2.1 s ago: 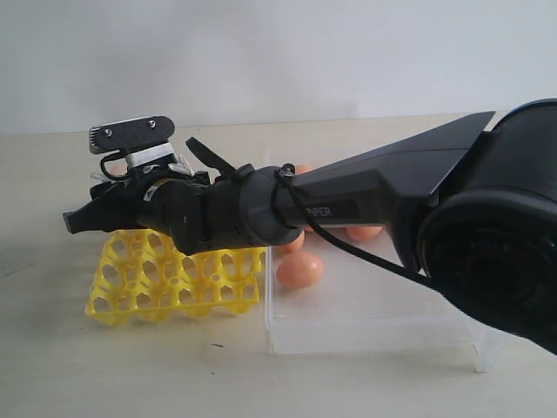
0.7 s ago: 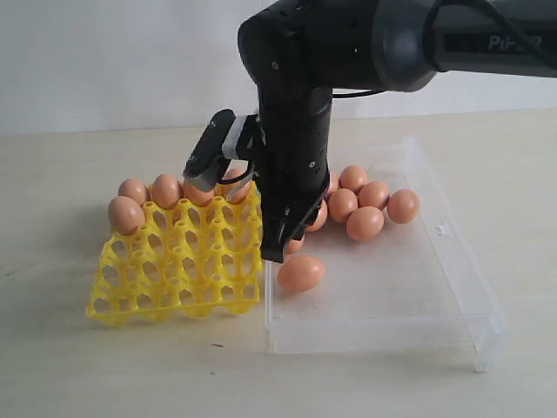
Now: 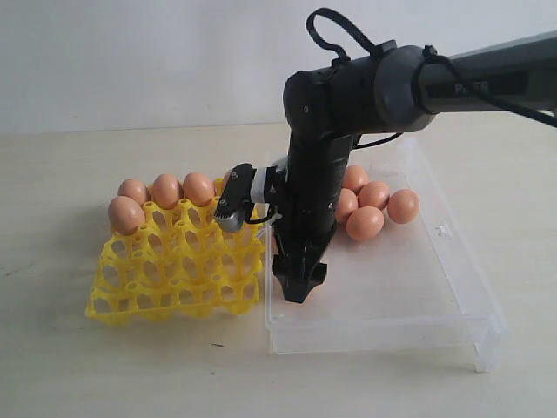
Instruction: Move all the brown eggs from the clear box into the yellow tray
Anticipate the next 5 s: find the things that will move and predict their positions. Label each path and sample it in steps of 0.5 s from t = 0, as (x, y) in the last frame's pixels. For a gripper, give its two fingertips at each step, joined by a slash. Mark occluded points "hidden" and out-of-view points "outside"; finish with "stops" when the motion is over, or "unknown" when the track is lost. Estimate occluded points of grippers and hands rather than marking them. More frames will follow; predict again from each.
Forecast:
brown egg: hidden (272, 192) (221, 157) hidden hidden hidden hidden (162, 212) stops
black robot gripper: (295, 300)/(310, 277) (283, 240)/(281, 211) (215, 170)/(231, 156) (162, 160)/(196, 159) (145, 195)/(182, 197) (142, 212)/(180, 215) (141, 216)/(181, 218) (120, 165)/(164, 170) (201, 194)/(240, 201) (316, 206)/(355, 204) (352, 214)/(396, 218)

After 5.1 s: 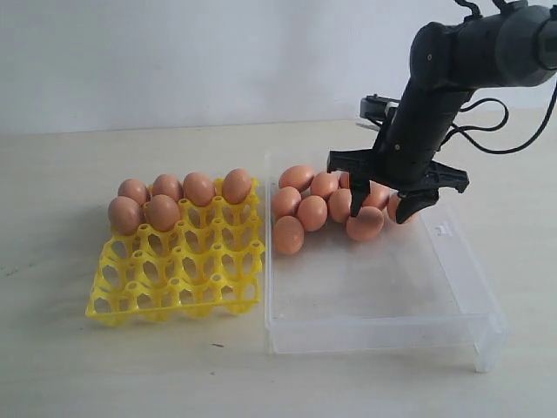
brown egg: (365, 224) (365, 224) (359, 187) (317, 111) hidden hidden hidden hidden hidden (195, 213) (195, 212)
black robot gripper: (354, 216)/(400, 222) (344, 226)/(383, 236) (340, 189)/(379, 195) (278, 125)/(319, 123) (208, 167)/(245, 167) (202, 193)/(239, 195) (193, 209)/(231, 210) (182, 217)/(220, 214) (180, 225)/(218, 220) (220, 200)/(260, 192) (289, 184)/(327, 177)

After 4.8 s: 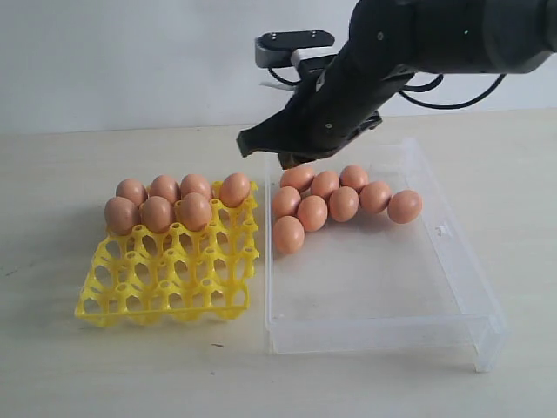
brown egg: (312, 213) (312, 213) (312, 213) (323, 214) (327, 212) (327, 210) (326, 194) (287, 171) (232, 178) (231, 192) (239, 197)
brown egg: (405, 206) (405, 206) (406, 207) (413, 210) stops
brown egg: (343, 205) (343, 205) (343, 204) hidden hidden (354, 196) (352, 197) stops
black robot gripper: (285, 167)/(322, 157) (294, 208)/(335, 208) (298, 198)/(339, 200) (304, 226)/(341, 228) (308, 224)/(346, 222) (308, 222)/(345, 218) (306, 201)/(344, 195) (266, 175)/(304, 174) (211, 180)/(248, 191) (211, 192)/(247, 207) (219, 198)/(255, 213)

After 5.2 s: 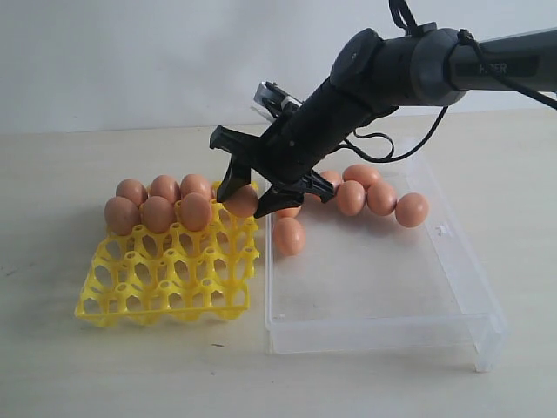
brown egg: (240, 200) (235, 206) (230, 212) stops
brown egg: (381, 199) (381, 199) (381, 199) (381, 199) (381, 199) (380, 198) (377, 196) (378, 194) (377, 192) (369, 124) hidden
brown egg: (412, 210) (412, 210) (412, 210) (412, 210) (412, 210) (411, 209) (408, 206) (399, 220) (386, 227) (346, 251) (306, 262)
black robot gripper: (219, 201)/(256, 217) (228, 196)/(254, 206) (237, 192)/(252, 196) (333, 208)/(359, 205) (366, 189)/(408, 186) (375, 198)/(419, 194) (372, 193)/(414, 189) (365, 203)/(405, 198) (361, 199)/(398, 195) (350, 130)/(387, 125) (214, 154)/(248, 153)

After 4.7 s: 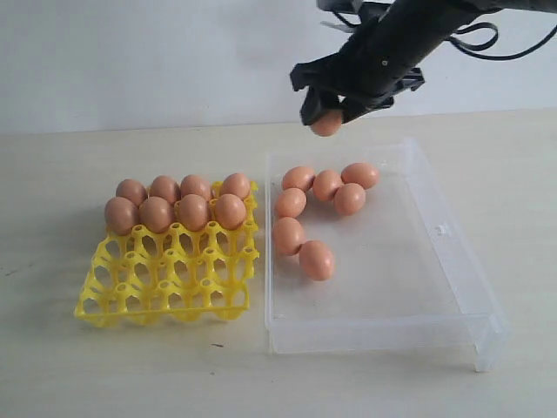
brown egg: (326, 120) hidden hidden hidden hidden (114, 243) stops
brown egg: (317, 260) (299, 263) stops
black robot gripper: (305, 124)/(343, 121) (152, 174)/(184, 175) (94, 199)/(131, 194) (95, 223)/(131, 217) (96, 248)/(132, 239) (89, 254)/(134, 239) (91, 222)/(131, 209) (225, 222)/(248, 209) (301, 254)/(326, 233) (296, 272)/(322, 252) (297, 291)/(317, 268)

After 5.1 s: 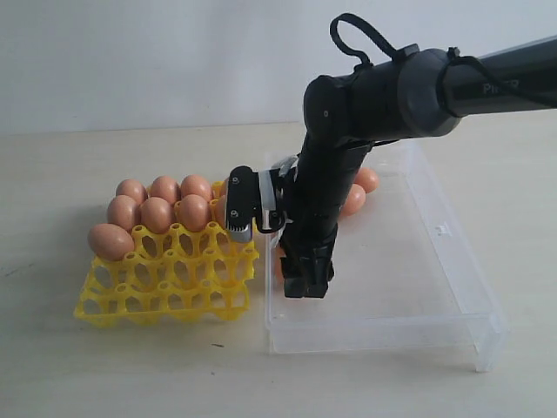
brown egg: (295, 264) (300, 260) (274, 199) hidden hidden hidden hidden (151, 241) stops
black robot gripper: (298, 295)/(317, 271) (319, 292)/(301, 265) (276, 228)/(269, 193) (152, 223)/(170, 201) (134, 250)/(157, 228) (139, 251)/(161, 229) (140, 252)/(162, 230) (152, 233)/(172, 206) (203, 109)/(235, 98) (311, 173)/(336, 163) (328, 185)/(368, 187)

